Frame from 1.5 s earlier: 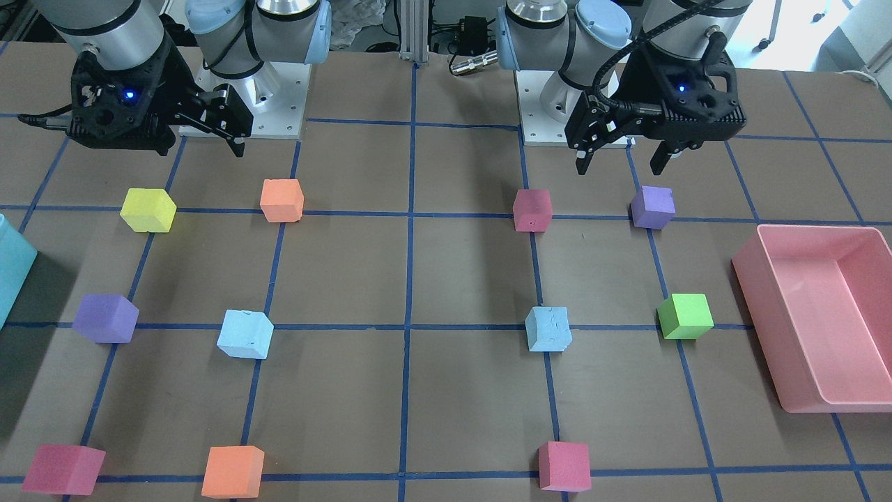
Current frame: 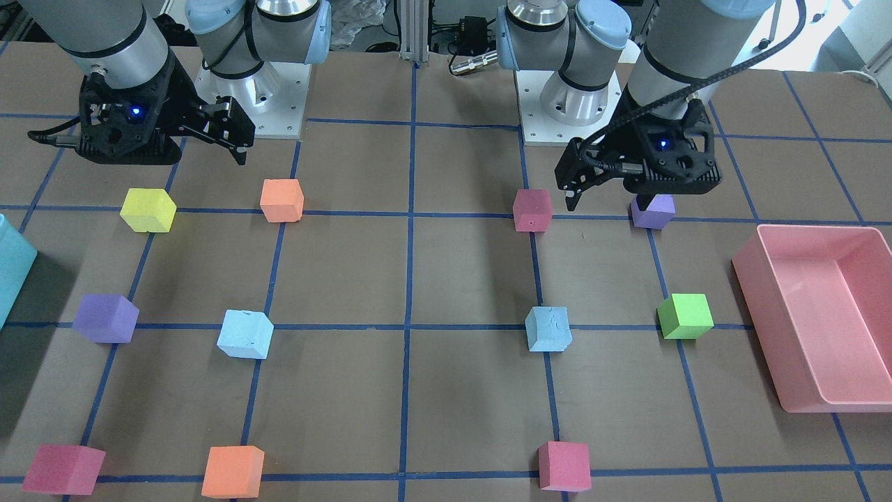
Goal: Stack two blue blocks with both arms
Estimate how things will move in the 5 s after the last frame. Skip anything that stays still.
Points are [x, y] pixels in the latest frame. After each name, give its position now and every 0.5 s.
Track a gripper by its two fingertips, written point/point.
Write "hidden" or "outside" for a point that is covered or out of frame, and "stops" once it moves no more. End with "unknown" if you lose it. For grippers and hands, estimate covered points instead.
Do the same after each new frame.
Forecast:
light blue block: [245, 333] [245, 333] [245, 333] [245, 333] [246, 333] [248, 334] [251, 335] [317, 311] [351, 300] [377, 293] [403, 285]
light blue block: [548, 329] [548, 329] [548, 329] [548, 329] [548, 329] [548, 329] [548, 329] [550, 331] [557, 325] [564, 317] [571, 308]
robot's left gripper: [635, 206]/[571, 207] [615, 278]/[556, 279] [593, 319]/[540, 321] [583, 325]/[533, 327] [579, 331]/[530, 332] [577, 330]/[529, 331] [574, 333]/[529, 334] [564, 336]/[536, 336] [575, 336]/[546, 337] [584, 317]/[553, 317] [585, 311]/[553, 311]
robot's right gripper: [242, 160]/[173, 159] [246, 171]/[179, 170] [244, 242]/[177, 241] [247, 315]/[185, 314] [260, 333]/[203, 333] [268, 337]/[215, 337] [265, 338]/[233, 337] [322, 315]/[290, 314] [398, 283]/[370, 282] [420, 272]/[393, 272] [422, 280]/[395, 280]

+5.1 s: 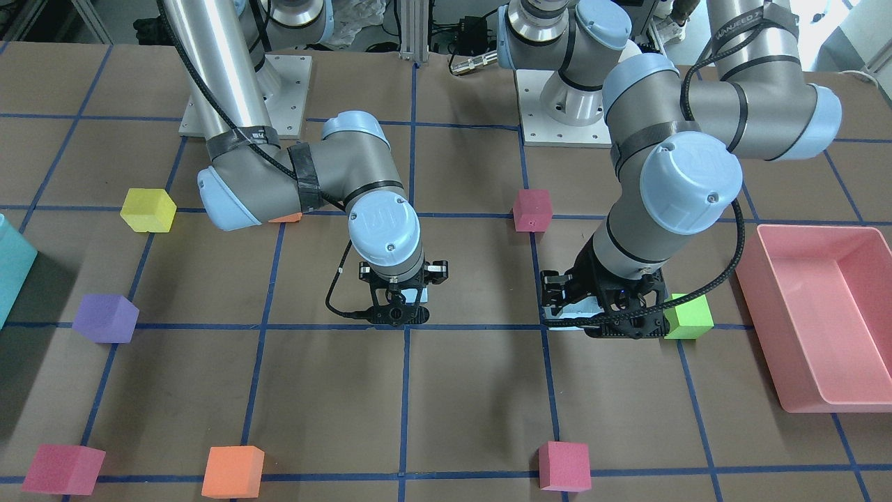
light blue block: [573, 307] [573, 298] [573, 289] [519, 268] [451, 243] hidden hidden hidden hidden [408, 265] [408, 265]
robot's left gripper: [586, 310]/[554, 310] [588, 299]/[556, 298] [589, 290]/[556, 290] [554, 276]/[521, 276] [470, 247]/[439, 248] [434, 255]/[405, 256] [427, 268]/[398, 269] [423, 269]/[395, 270] [427, 274]/[383, 276] [467, 271]/[410, 271] [575, 247]/[511, 243]
robot's right gripper: [422, 281]/[396, 281] [427, 285]/[388, 283] [404, 280]/[350, 274] [303, 259]/[238, 260] [234, 210]/[166, 212] [231, 172]/[161, 172] [225, 164]/[152, 164] [230, 162]/[158, 162] stops

